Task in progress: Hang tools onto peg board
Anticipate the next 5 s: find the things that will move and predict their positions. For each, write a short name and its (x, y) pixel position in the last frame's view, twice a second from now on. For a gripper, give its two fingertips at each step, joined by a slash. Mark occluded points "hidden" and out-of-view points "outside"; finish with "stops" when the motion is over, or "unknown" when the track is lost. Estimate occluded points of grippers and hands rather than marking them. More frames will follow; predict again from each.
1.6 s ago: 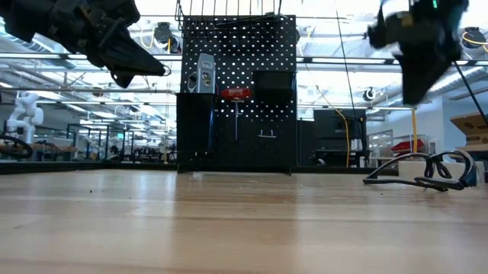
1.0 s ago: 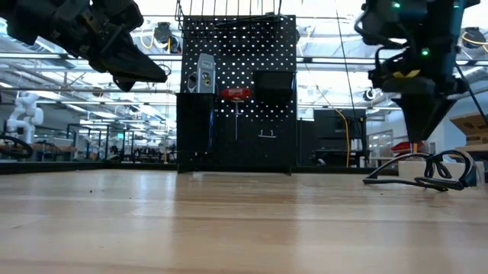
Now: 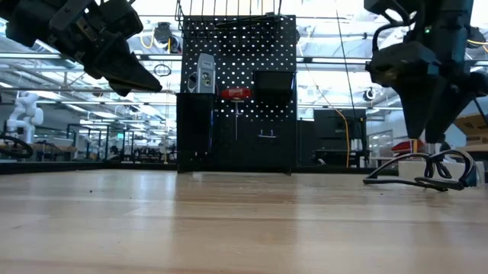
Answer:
black-framed safety glasses: (422, 170) (418, 166) (414, 161) (371, 115) (304, 51) (295, 55) (293, 61) (290, 59) (288, 57) (279, 60) hidden
robot's left gripper: (160, 88)/(159, 85) (160, 88)/(159, 85) (160, 88)/(159, 86) (164, 76)/(162, 74) outside outside/(225, 4) (259, 27)/(253, 45) (259, 34)/(253, 51) (254, 42)/(254, 44) (248, 45)/(248, 45) outside
robot's right gripper: (415, 139)/(431, 143) (427, 166)/(445, 165) (431, 165)/(439, 164) (392, 114)/(394, 115) (306, 51)/(308, 53) (303, 56)/(304, 58) (291, 61)/(293, 63) (289, 58)/(290, 61) (290, 59)/(292, 61) (293, 32)/(298, 45) (337, 13)/(344, 21)

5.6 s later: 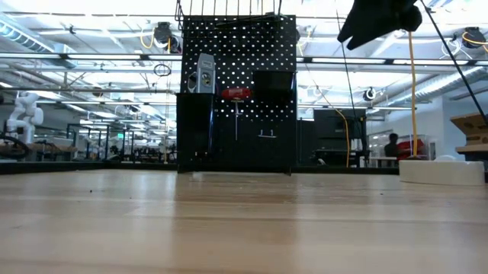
robot's left gripper: outside outside outside outside/(191, 0) outside outside outside outside outside outside (150, 9)/(150, 9)
robot's right gripper: (340, 41)/(349, 48) (338, 41)/(346, 48) (334, 40)/(342, 47) (333, 40)/(342, 46) (333, 41)/(341, 47) (324, 36)/(333, 44) (325, 37)/(333, 44) (325, 36)/(333, 44) (352, 55)/(360, 63) (424, 108)/(434, 109) (434, 126)/(447, 128)

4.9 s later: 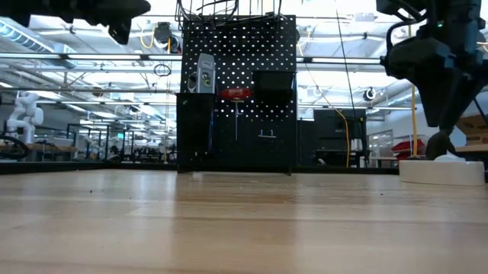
roll of masking tape: (442, 173) (442, 173) (442, 173) (442, 173) (434, 170) (357, 123) (315, 130) (282, 136) (271, 138) (273, 138) (269, 135)
robot's left gripper: (149, 7)/(149, 7) (150, 19)/(150, 19) (157, 42)/(157, 42) (157, 59)/(157, 59) (158, 60)/(158, 60) (158, 60)/(158, 60) (162, 61)/(162, 61) (167, 72)/(167, 72) stops
robot's right gripper: (436, 127)/(449, 129) (427, 125)/(442, 128) (411, 138)/(430, 136) (417, 170)/(434, 168) (419, 170)/(422, 170) (343, 115)/(347, 117) (293, 107)/(298, 109) (258, 127)/(263, 128) (247, 139)/(252, 138) (256, 140)/(260, 138) (245, 132)/(250, 131)

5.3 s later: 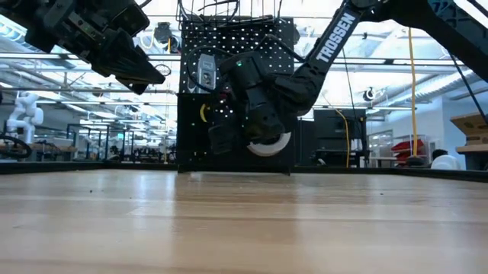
roll of masking tape: (268, 134) (268, 139) (266, 149) stops
robot's right gripper: (247, 135)/(252, 134) (248, 140)/(253, 139) (243, 144)/(258, 140) (242, 150)/(257, 144) (242, 151)/(257, 143) (246, 154)/(260, 145) (236, 147)/(250, 133) (322, 95)/(330, 91) (319, 129)/(319, 129) (284, 139)/(284, 139) (272, 134)/(272, 134)

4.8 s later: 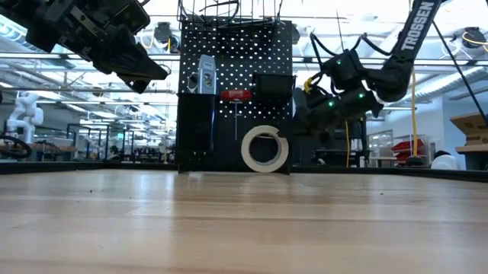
robot's left gripper: (164, 75)/(164, 75) (164, 75)/(164, 75) (163, 77)/(163, 77) (162, 79)/(162, 79) (167, 67)/(167, 67) (174, 20)/(174, 20) (166, 6)/(166, 6) (141, 20)/(141, 20) (132, 33)/(132, 33) (127, 30)/(127, 30) (127, 43)/(127, 43)
robot's right gripper: (278, 135)/(278, 135) (266, 136)/(266, 136) (266, 138)/(266, 138) (271, 149)/(271, 149) (278, 118)/(278, 118) (280, 39)/(280, 39) (294, 10)/(294, 10) (307, 29)/(307, 29) (319, 58)/(319, 58) (355, 72)/(355, 72) (365, 90)/(365, 90)

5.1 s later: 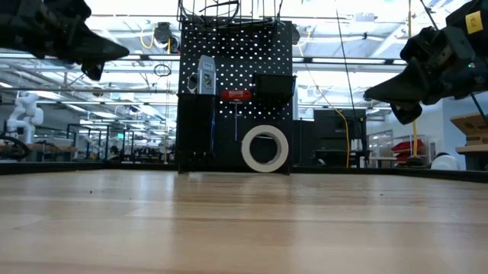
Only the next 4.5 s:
robot's left gripper: (128, 51)/(128, 51) (132, 71)/(132, 71) (132, 85)/(132, 85) stops
robot's right gripper: (365, 93)/(365, 93) (367, 99)/(367, 99) (366, 100)/(366, 100) (366, 100)/(366, 100) (367, 102)/(367, 102) (371, 92)/(371, 92) (385, 100)/(385, 100) stops

